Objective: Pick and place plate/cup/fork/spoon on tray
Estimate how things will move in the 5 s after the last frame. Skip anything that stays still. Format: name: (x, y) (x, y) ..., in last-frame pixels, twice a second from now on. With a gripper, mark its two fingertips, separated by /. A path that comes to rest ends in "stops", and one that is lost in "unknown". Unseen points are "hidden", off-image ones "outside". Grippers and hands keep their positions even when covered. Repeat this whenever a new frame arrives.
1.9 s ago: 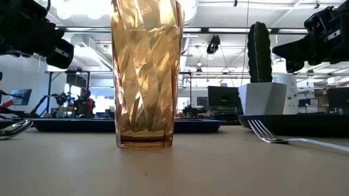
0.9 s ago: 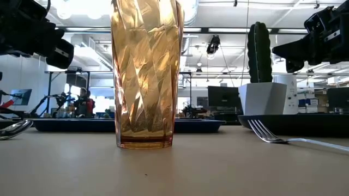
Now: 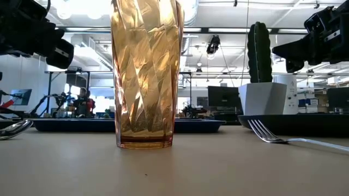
robot's left gripper: (60, 36)/(54, 32) (60, 36)/(54, 32) (60, 36)/(54, 32) (60, 36)/(54, 32) (60, 36)/(54, 32) (61, 32)/(54, 28) outside outside outside (75, 33)/(77, 28) (44, 69)/(49, 68)
robot's right gripper: (272, 62)/(272, 63) (272, 62)/(272, 63) (272, 62)/(272, 62) (272, 63)/(272, 63) (272, 62)/(272, 62) (270, 64)/(269, 64) (266, 64)/(266, 65) (265, 56)/(265, 56) stops

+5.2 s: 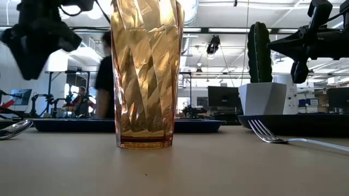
metal spoon: (10, 131) (10, 131) (10, 131) (10, 131) (10, 131) (10, 131) (24, 130) (68, 123) stops
robot's left gripper: (22, 78)/(29, 77) outside/(12, 80) outside outside outside outside outside (66, 76)/(66, 76) (76, 84)/(76, 84) (64, 114)/(74, 112) (58, 121)/(76, 120)
robot's right gripper: (265, 56)/(265, 56) (267, 51)/(267, 52) (267, 49)/(267, 49) (268, 47)/(268, 47) (269, 47)/(269, 47) (269, 44)/(269, 44) (269, 40)/(269, 40) stops

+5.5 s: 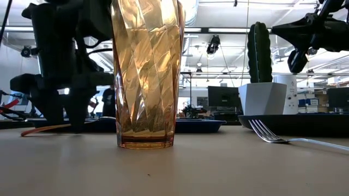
metal spoon: (70, 125) (72, 100) (75, 82) (82, 90) (89, 98) (93, 105) (91, 112) (90, 117) hidden hidden hidden
robot's left gripper: (62, 130)/(78, 130) (86, 107)/(86, 107) (75, 82)/(75, 82) (106, 93)/(106, 93) (104, 108)/(104, 108) (94, 104)/(94, 104) (83, 116)/(83, 116) (87, 123)/(87, 123) (89, 118)/(95, 115) (112, 68)/(116, 63) (120, 12)/(121, 7)
robot's right gripper: (269, 40)/(269, 40) (269, 40)/(269, 40) (269, 40)/(269, 40) (269, 41)/(268, 41) (269, 41)/(268, 41) (268, 41)/(268, 41) (268, 42)/(268, 42) (268, 42)/(268, 42) (268, 42)/(268, 42) (268, 42)/(268, 42) (267, 3)/(264, 9)

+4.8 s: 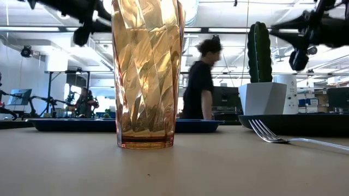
black round plate: (305, 125) (305, 125) (305, 125) (305, 125) (305, 125) (305, 125) (305, 125) (305, 125) (305, 125) (284, 108) (250, 81)
robot's left gripper: (118, 26)/(120, 22) (119, 5)/(120, 0) outside outside outside outside outside outside outside stops
robot's right gripper: (267, 37)/(266, 41) outside/(250, 1) (252, 31)/(254, 38) (279, 77)/(281, 80) (258, 93)/(262, 96) (259, 108)/(263, 110) (257, 109)/(261, 112) (252, 114)/(261, 118) (248, 128)/(257, 130) (255, 129)/(255, 129) (229, 65)/(229, 65)

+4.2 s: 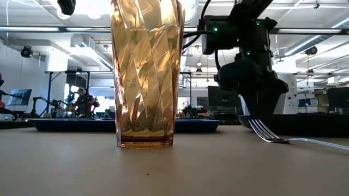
black round plate: (305, 125) (271, 98) (236, 71) (198, 56) (149, 91) (135, 98) (147, 105) (146, 113) (149, 116) stops
robot's right gripper: (249, 129)/(256, 130) (256, 113)/(256, 113) (210, 38)/(210, 38) (183, 28)/(183, 28) (137, 54)/(137, 54) (124, 81)/(124, 81) (129, 93)/(129, 93) (127, 107)/(127, 107) (135, 115)/(135, 115) (134, 115)/(134, 115) (122, 103)/(127, 107)

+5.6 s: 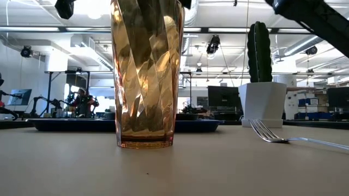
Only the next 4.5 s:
amber faceted cup: (146, 71) (146, 71) (146, 71) (146, 71) (146, 71) (148, 60) (160, 39) (184, 29) (189, 68) (188, 95)
robot's right gripper: (124, 53)/(130, 62) (138, 14)/(142, 27) (167, 14)/(172, 30) (165, 3)/(174, 22) (162, 27)/(172, 43) (162, 52)/(167, 58) (172, 24)/(173, 24) (201, 15)/(201, 15) (196, 57)/(196, 57) (191, 88)/(191, 88)

